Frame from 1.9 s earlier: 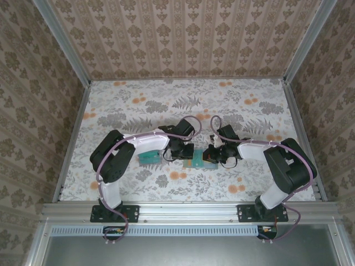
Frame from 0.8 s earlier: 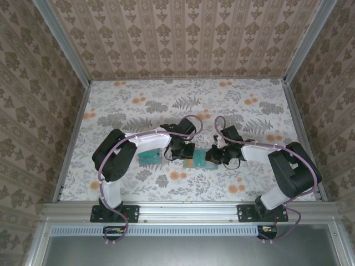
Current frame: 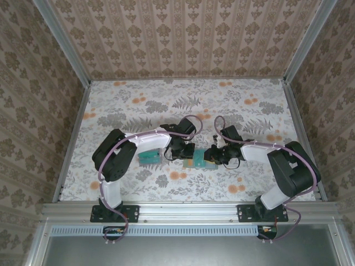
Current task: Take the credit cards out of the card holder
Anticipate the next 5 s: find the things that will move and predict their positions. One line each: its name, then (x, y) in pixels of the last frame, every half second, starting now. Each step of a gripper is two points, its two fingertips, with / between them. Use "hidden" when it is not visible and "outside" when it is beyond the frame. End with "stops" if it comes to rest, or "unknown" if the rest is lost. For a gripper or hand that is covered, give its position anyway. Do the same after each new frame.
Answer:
teal credit card: (199, 158) (200, 158) (202, 158) (203, 158) (208, 158) (213, 154) (205, 143) (184, 133) (160, 141) (151, 150) (150, 151)
robot's left gripper: (189, 159)/(189, 159) (189, 159)/(189, 159) (189, 159)/(189, 159) (189, 159)/(189, 159) (189, 159)/(189, 159) (189, 158)/(189, 158) (177, 146)/(183, 145) (141, 138)/(160, 131) (107, 148)/(126, 137) (99, 159)/(118, 147) (98, 160)/(118, 148)
robot's right gripper: (203, 159)/(206, 160) (203, 158)/(204, 159) (207, 158)/(208, 158) (207, 158)/(208, 158) (212, 157)/(212, 158) (218, 155)/(218, 155) (214, 143)/(214, 144) (188, 133)/(189, 133) (161, 137)/(162, 137) (155, 150)/(155, 149) (155, 149)/(155, 149)

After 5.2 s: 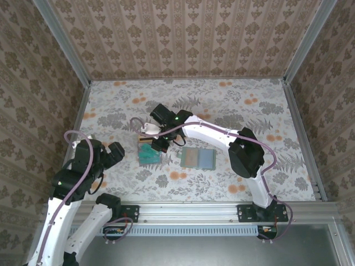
robot's left gripper: (98, 160)/(118, 148) (98, 160)/(118, 148) (98, 160)/(118, 148) (100, 160)/(120, 148) (123, 151)/(140, 142) (167, 150)/(178, 147) (187, 156)/(193, 155) (184, 158)/(191, 157) (185, 160)/(192, 159) (188, 160)/(198, 158) (191, 158)/(202, 157)
robot's right gripper: (154, 148)/(155, 147) (154, 147)/(154, 147) (155, 152)/(156, 148) (155, 148)/(157, 142) (182, 138)/(187, 135) (209, 151)/(214, 151) (212, 159)/(217, 160) stops

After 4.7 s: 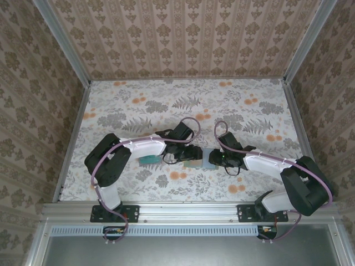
robot's left gripper: (189, 159)/(200, 158) (191, 158)/(204, 156) (190, 158)/(206, 156) (192, 157)/(208, 156) (193, 159)/(209, 158) (187, 156)/(204, 156) (189, 158)/(206, 158) (192, 158)/(209, 157) (193, 158)/(209, 157) (194, 157)/(211, 157) (188, 152)/(204, 151)
robot's right gripper: (211, 159)/(216, 160) (211, 159)/(216, 160) (216, 154)/(223, 156) (218, 157)/(223, 158) (216, 159)/(221, 161) (215, 159)/(221, 161) (215, 159)/(221, 161) (215, 159)/(221, 161) (215, 159)/(221, 161) (215, 158)/(222, 160) (219, 149)/(226, 151)

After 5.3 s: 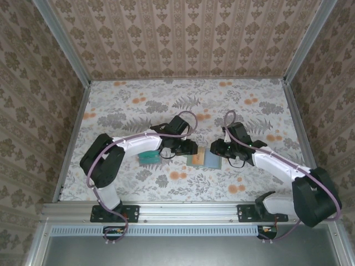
robot's left gripper: (189, 153)/(196, 152) (190, 158)/(192, 158) (191, 159)/(192, 159) (191, 159)/(192, 159) (191, 159)/(191, 159) stops
robot's right gripper: (211, 149)/(215, 150) (204, 154)/(207, 155) (204, 156)/(206, 157) (203, 157)/(205, 158) (204, 157)/(204, 157) (207, 157)/(208, 158) (204, 158)/(206, 159) stops

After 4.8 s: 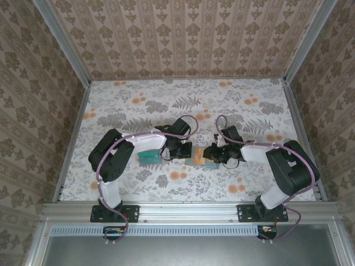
orange credit card: (200, 156) (200, 156) (210, 156) (205, 144) (198, 135) (178, 135) (159, 136) (148, 137) stops
robot's left gripper: (189, 158)/(189, 158) (189, 158)/(189, 158) (189, 158)/(189, 158) (185, 148)/(190, 147) (146, 134)/(164, 128) (117, 146)/(136, 137) (103, 161)/(122, 150) (99, 167)/(118, 156) (99, 168)/(118, 156) (106, 163)/(124, 152) (136, 149)/(153, 142)
robot's right gripper: (203, 156)/(205, 158) (205, 157)/(206, 157) (216, 156)/(216, 157) (218, 148)/(218, 148) (198, 133)/(199, 133) (170, 127)/(170, 127) (154, 132)/(154, 132) (153, 136)/(153, 136) (152, 140)/(152, 136) (156, 134)/(158, 127) (189, 125)/(194, 120)

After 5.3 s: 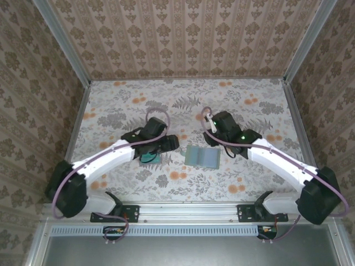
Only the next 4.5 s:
robot's left gripper: (162, 147)/(175, 144) (191, 150)/(197, 150) (189, 155)/(195, 154) (188, 157)/(193, 157) (192, 156)/(201, 155) (197, 155)/(208, 154) (205, 153)/(215, 153) (191, 149)/(191, 149) (190, 154)/(191, 154) (192, 155)/(192, 155)
robot's right gripper: (207, 134)/(213, 131) (216, 157)/(221, 157) (215, 160)/(221, 161) (215, 161)/(220, 161) (215, 161)/(220, 161) (216, 160)/(221, 160) (222, 153)/(228, 154) (211, 152)/(215, 153) (203, 154)/(205, 155) (201, 155)/(204, 157)

